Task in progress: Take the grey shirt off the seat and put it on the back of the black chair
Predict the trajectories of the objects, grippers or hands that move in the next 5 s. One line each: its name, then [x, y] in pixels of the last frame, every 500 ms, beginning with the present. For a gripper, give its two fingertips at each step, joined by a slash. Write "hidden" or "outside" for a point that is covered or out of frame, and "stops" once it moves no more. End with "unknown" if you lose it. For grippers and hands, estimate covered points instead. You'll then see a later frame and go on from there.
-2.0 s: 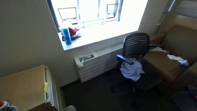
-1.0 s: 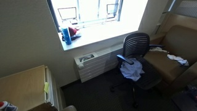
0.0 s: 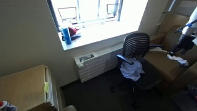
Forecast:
gripper: [182, 53]/[172, 55] [177, 58]/[167, 60] [166, 67]/[156, 67] [160, 72]/[150, 72] [152, 71]/[144, 69] [148, 73]/[140, 70] [147, 72]/[139, 69] [138, 76]/[131, 73] [139, 76]/[132, 73] [140, 80]/[133, 77] [138, 80]/[134, 78]

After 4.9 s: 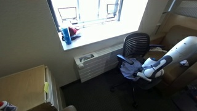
grey shirt: [131, 69] [131, 69] [131, 68] [132, 64] [133, 59] [134, 54] [134, 48] [134, 37] [135, 27] [135, 26] [135, 22]
gripper: [138, 80]/[134, 78] [137, 79]/[137, 79] [136, 68]/[136, 68] [136, 52]/[135, 52] [137, 53]/[137, 53] [137, 31]/[137, 31] [142, 17]/[142, 16] [142, 6]/[142, 5] outside outside outside

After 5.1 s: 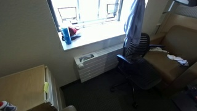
grey shirt: [135, 21] [141, 17] [146, 17] [157, 17] [156, 17] [152, 18] [149, 19] [146, 18] [144, 17] [142, 17] [141, 16]

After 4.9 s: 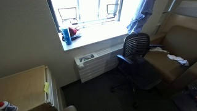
grey shirt: [141, 15] [142, 25] [143, 22] [139, 17] [147, 12] [147, 14] [139, 18] [135, 20] [135, 20] [135, 21] [137, 25]

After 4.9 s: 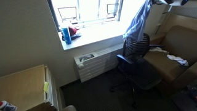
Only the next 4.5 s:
grey shirt: [137, 25] [138, 26] [139, 26] [139, 26] [139, 26] [139, 27] [138, 30] [138, 32] [137, 34] [137, 35]
gripper: outside [150, 1]/[150, 1] outside/[155, 4] outside/[155, 5] outside/[151, 4] [152, 1]/[149, 10] [150, 6]/[147, 15] [149, 16]/[148, 24] [154, 22]/[155, 30] [153, 27]/[156, 34]

